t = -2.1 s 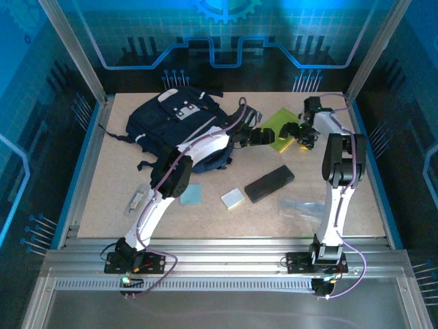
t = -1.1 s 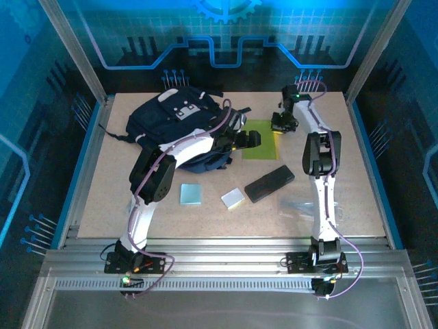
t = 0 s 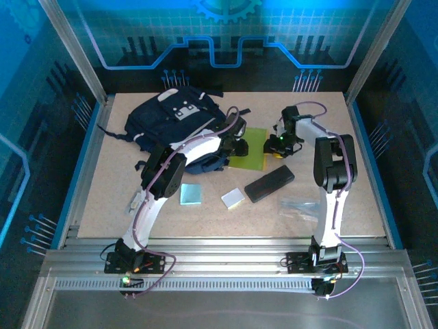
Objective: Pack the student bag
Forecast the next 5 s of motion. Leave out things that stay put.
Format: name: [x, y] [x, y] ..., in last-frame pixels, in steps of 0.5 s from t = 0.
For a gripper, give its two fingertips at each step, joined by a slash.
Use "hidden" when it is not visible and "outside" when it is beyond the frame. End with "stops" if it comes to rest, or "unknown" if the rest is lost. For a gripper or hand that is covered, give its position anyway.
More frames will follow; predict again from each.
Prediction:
navy blue backpack: [179, 129] [177, 129] [176, 129] [176, 129] [176, 129] [177, 129] [178, 129] [180, 131] [183, 133] [185, 134] [187, 134]
green notebook: [248, 148] [248, 150] [244, 150] [242, 148] [246, 147] [252, 148] [257, 148] [257, 149] [257, 150] [256, 150] [254, 146]
robot's left gripper: [236, 153]/[243, 153] [237, 155]/[238, 155] [234, 154]/[235, 154] [234, 154]/[235, 154] [229, 151]/[243, 149] [201, 140]/[217, 143] [177, 138]/[193, 142] [181, 146]/[200, 148] [187, 147]/[206, 150] [193, 151]/[212, 157] [203, 149]/[203, 149]
robot's right gripper: [265, 154]/[272, 156] [259, 154]/[266, 156] [254, 152]/[260, 155] [246, 153]/[250, 155] [251, 150]/[252, 150] [259, 153]/[261, 153] [260, 157]/[261, 158] [260, 158]/[262, 158] [261, 158]/[262, 159] [261, 159]/[262, 160] [262, 155]/[263, 155]

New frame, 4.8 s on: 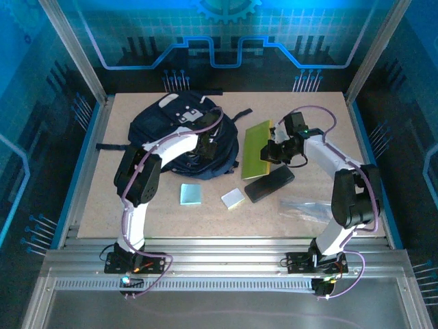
navy blue backpack: [185, 134] [190, 134] [191, 133] stops
green notebook: [256, 150] [252, 139] [215, 148] [210, 148] [212, 147] [214, 145] [211, 143] [207, 139] hidden hidden hidden
robot's left gripper: [203, 152]/[203, 152] [199, 127]/[199, 127] [200, 125]/[200, 125] [201, 127]/[201, 127] [202, 127]/[203, 127] [204, 127]/[204, 127] [204, 128]/[205, 128] [206, 128]/[206, 128] [207, 127]/[207, 127] [208, 125]/[208, 125] [201, 119]/[221, 118]
robot's right gripper: [260, 159]/[261, 159] [256, 148]/[257, 148] [220, 150]/[220, 150] [216, 148]/[226, 152] [238, 152]/[250, 158] [231, 158]/[236, 162] [232, 154]/[232, 154] [234, 137]/[234, 137] [219, 141]/[219, 141] [217, 143]/[225, 147] [247, 142]/[260, 145]

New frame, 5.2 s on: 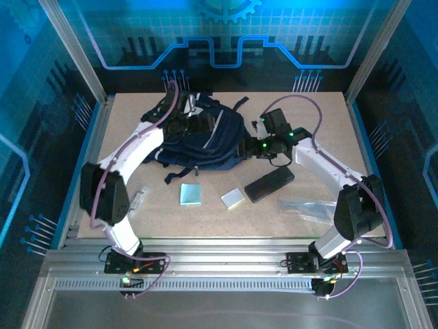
navy blue backpack: [194, 132] [194, 131] [194, 131] [195, 129] [195, 128] [195, 129] [198, 129] [211, 130] [222, 129] stops
robot's left gripper: [188, 128]/[210, 124] [172, 171]/[192, 162] [179, 166]/[190, 155] [187, 157]/[187, 156] [188, 155]/[189, 155] [189, 156]/[189, 156] [189, 156]/[189, 156] [186, 147]/[186, 147] [168, 135]/[184, 123] [178, 161]/[190, 145] [194, 151]/[195, 150]
robot's right gripper: [241, 151]/[255, 152] [220, 165]/[234, 164] [212, 170]/[225, 169] [201, 179]/[213, 179] [195, 167]/[203, 168] [202, 170]/[203, 170] [237, 166]/[237, 166] [236, 170]/[237, 169] [199, 171]/[199, 171] [192, 162]/[193, 163] [207, 172]/[208, 172]

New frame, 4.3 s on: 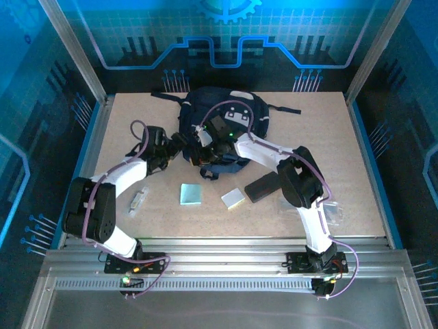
navy blue backpack: [223, 128] [223, 128] [223, 128] [220, 126] [213, 125] [195, 127] [192, 127] [194, 125] [202, 127] [209, 129] [210, 129]
robot's left gripper: [170, 157]/[184, 142] [192, 153]/[194, 151] [193, 151]/[193, 150] [187, 144]/[187, 144] [168, 141]/[178, 131] [153, 152]/[168, 134] [176, 162]/[182, 153] [181, 156]/[181, 156] [190, 157]/[191, 157] [208, 166]/[226, 155] [178, 162]/[193, 151]
robot's right gripper: [192, 164]/[193, 164] [197, 169]/[197, 169] [232, 179]/[232, 180] [263, 153]/[263, 152] [245, 149]/[245, 148] [203, 159]/[204, 159] [200, 165]/[200, 165] [228, 158]/[228, 158] [244, 155]/[253, 153] [244, 143]/[258, 143] [225, 136]/[238, 138]

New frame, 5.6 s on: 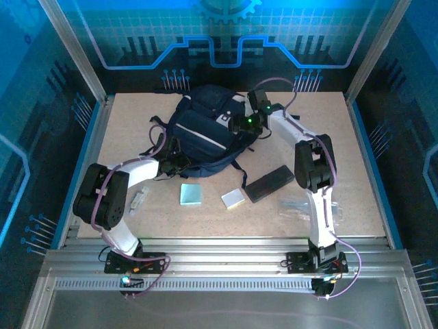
robot's left gripper: [184, 166]/[186, 164] [183, 165]/[186, 163] [183, 158]/[186, 156] [170, 137]/[183, 130] [199, 137]/[212, 134] [227, 147]/[239, 147] [224, 149]/[232, 150] [226, 148]/[226, 148] [212, 149]/[213, 149] [197, 145]/[197, 144] [202, 139]/[202, 139]
robot's right gripper: [231, 129]/[246, 130] [232, 131]/[246, 132] [226, 140]/[238, 143] [240, 141]/[252, 145] [258, 146]/[267, 151] [254, 150]/[255, 150] [253, 150]/[253, 150] [254, 150]/[254, 150] [258, 150]/[258, 150] [255, 147]/[256, 147] [265, 132]/[273, 140]

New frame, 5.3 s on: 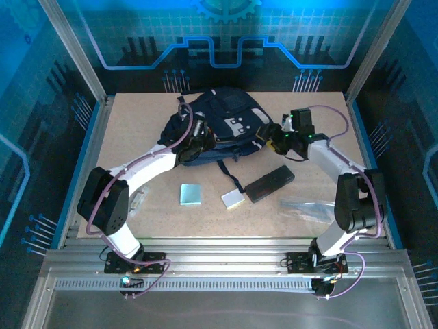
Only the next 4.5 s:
navy blue backpack: [216, 127] [219, 128] [219, 128] [220, 128] [221, 128] [221, 128] [222, 127] stops
robot's left gripper: [211, 138]/[211, 138] [219, 138]/[219, 138] [214, 142]/[214, 142] [205, 143]/[205, 142] [201, 157]/[209, 151] [188, 145]/[201, 138] [200, 154]/[212, 153] [208, 160]/[217, 160] [212, 159]/[220, 159] [217, 159]/[223, 158]
robot's right gripper: [258, 134]/[267, 143] [230, 138]/[235, 147] [229, 142]/[229, 142] [229, 143]/[230, 143] [231, 146]/[231, 146] [231, 145]/[231, 146] [233, 144]/[233, 144] [235, 144]/[235, 145] stops

